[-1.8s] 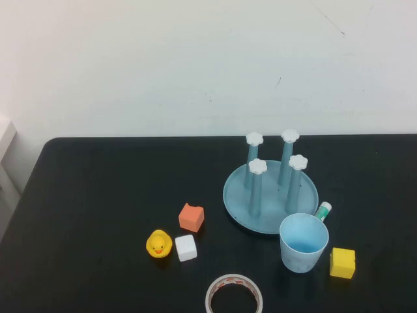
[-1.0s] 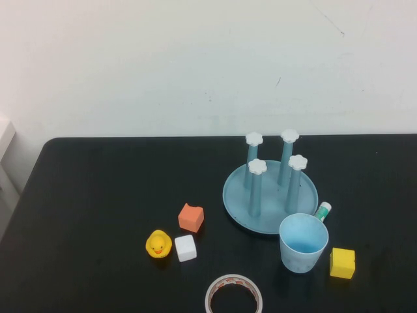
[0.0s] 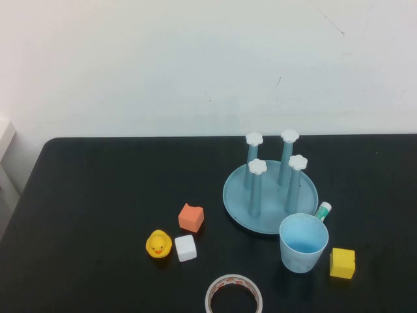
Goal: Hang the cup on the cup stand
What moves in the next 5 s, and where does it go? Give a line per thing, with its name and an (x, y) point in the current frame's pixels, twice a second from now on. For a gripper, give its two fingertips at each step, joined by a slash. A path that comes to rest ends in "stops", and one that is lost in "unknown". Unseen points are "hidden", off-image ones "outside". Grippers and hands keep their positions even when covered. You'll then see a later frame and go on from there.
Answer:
light blue plastic cup: (303, 243) (303, 243) (303, 243) (303, 243) (303, 243) (303, 243) (309, 245) (302, 236) (222, 218) (124, 199) (52, 223)
left gripper: outside outside outside outside outside outside outside outside outside (14, 204)/(53, 256) (13, 207)/(38, 258)
right gripper: outside outside outside outside outside (331, 220)/(349, 231) (316, 240)/(329, 247) (307, 230)/(321, 238) (229, 201)/(234, 198) (135, 169)/(127, 153) (59, 191)/(44, 171)

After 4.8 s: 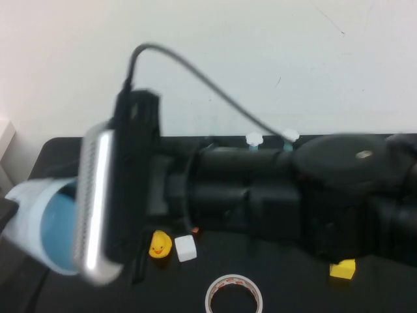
light blue plastic cup: (53, 224) (50, 222) (43, 231) (33, 252) (23, 273) hidden hidden hidden (57, 138) (138, 94) (195, 102)
left gripper: (16, 206)/(44, 262) (6, 208)/(27, 251) (4, 208)/(15, 253) (9, 205)/(9, 271) (14, 203)/(3, 287) outside outside outside (91, 80)/(125, 83) (141, 67)/(170, 71) (200, 79)/(222, 85)
right gripper: (59, 191)/(44, 171) (59, 192)/(43, 170) (54, 201)/(37, 180) (42, 221)/(23, 200) (34, 238)/(14, 218) (81, 233)/(72, 214) (128, 227)/(130, 209) (180, 228)/(191, 212) outside outside outside

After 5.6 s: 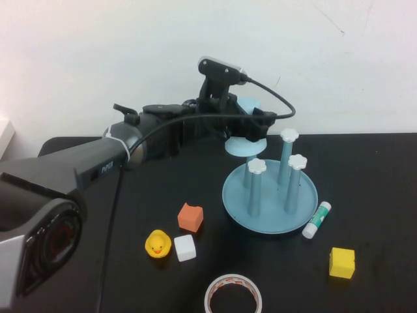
light blue plastic cup: (246, 128) (246, 140) (246, 155) (249, 153) (250, 153) (249, 154) (246, 154) stops
left gripper: (258, 112)/(274, 119) (258, 84)/(276, 94) (256, 28)/(278, 43) (144, 7)/(164, 24) outside outside outside (25, 269)/(34, 275) outside outside outside

